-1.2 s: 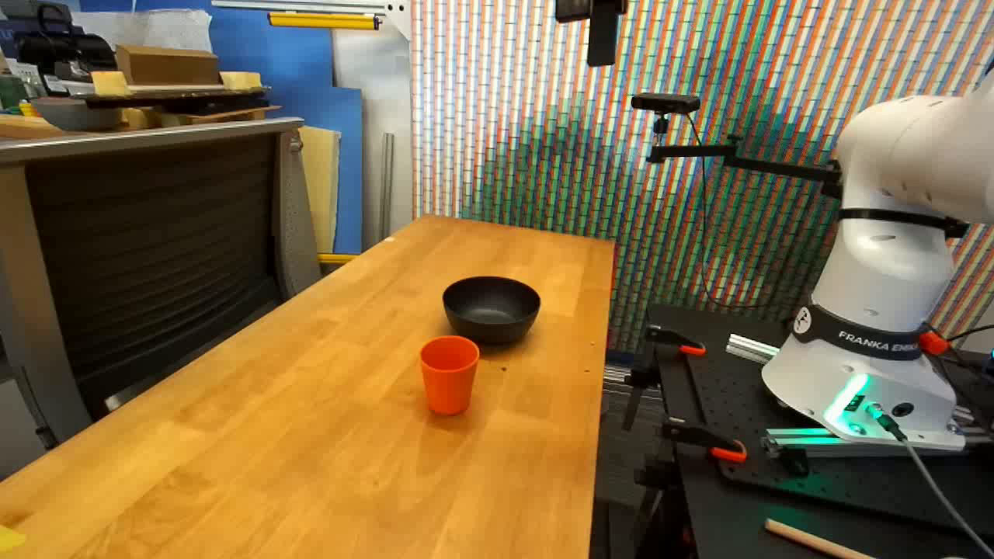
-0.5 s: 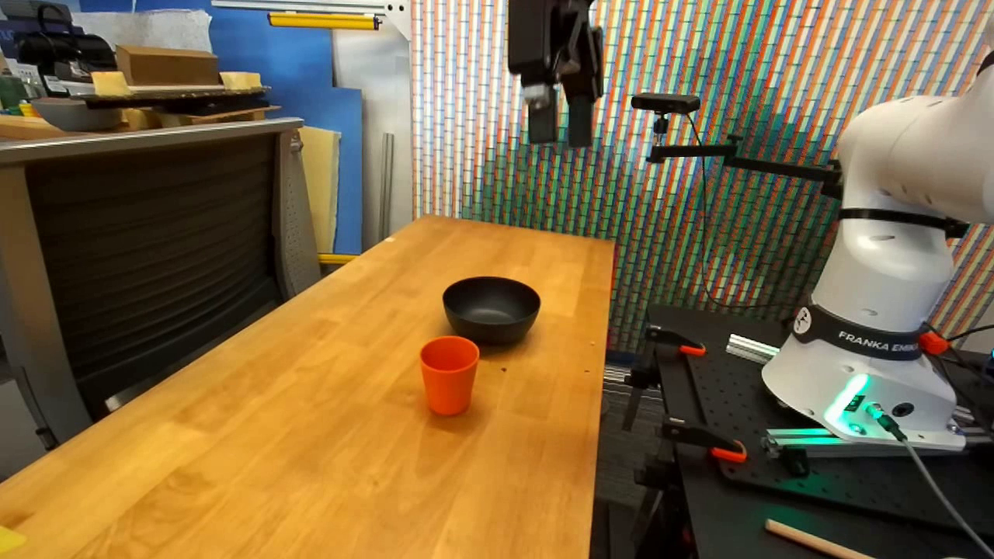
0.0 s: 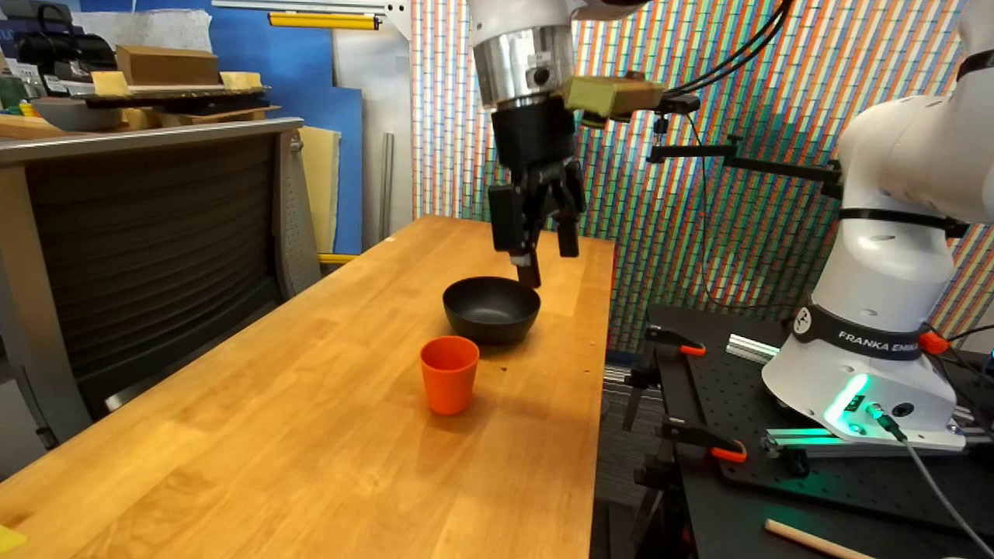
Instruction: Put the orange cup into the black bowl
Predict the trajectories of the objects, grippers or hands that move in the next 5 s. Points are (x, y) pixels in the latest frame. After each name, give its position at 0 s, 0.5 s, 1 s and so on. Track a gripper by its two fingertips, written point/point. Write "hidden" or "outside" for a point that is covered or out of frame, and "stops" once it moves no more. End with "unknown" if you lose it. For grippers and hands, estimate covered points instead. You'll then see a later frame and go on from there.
orange cup: (449, 374) (449, 374) (448, 374) (444, 369) stops
gripper: (567, 256)/(532, 285) (564, 290)/(525, 321) (528, 322)/(485, 356) (508, 333)/(466, 372) (492, 332)/(448, 370) (476, 321)/(431, 357) (475, 318)/(429, 353) (471, 321)/(425, 358) (469, 325)/(424, 364) (476, 337)/(438, 372) (472, 356)/(460, 368)

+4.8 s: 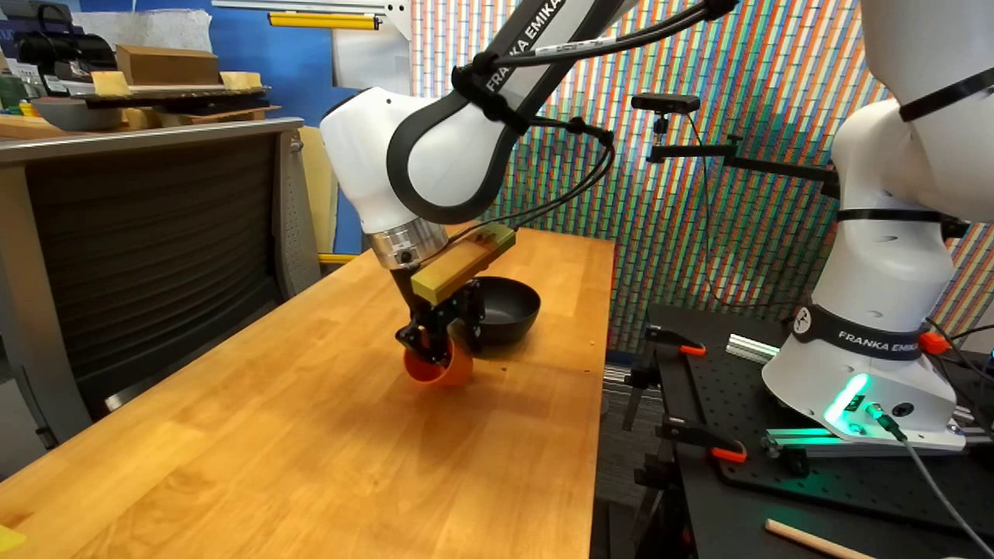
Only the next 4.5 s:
orange cup: (438, 359) (442, 372) (463, 326) (486, 286) (508, 252) (520, 267) (499, 295) (489, 305) stops
gripper: (476, 351)/(454, 372) (469, 365)/(467, 367) (485, 336)/(483, 338) (520, 267)/(517, 267) (529, 251)/(527, 251) (541, 275)/(539, 275) (524, 307)/(521, 307) (500, 318)/(482, 320) (502, 309)/(454, 315) (522, 273)/(466, 277)

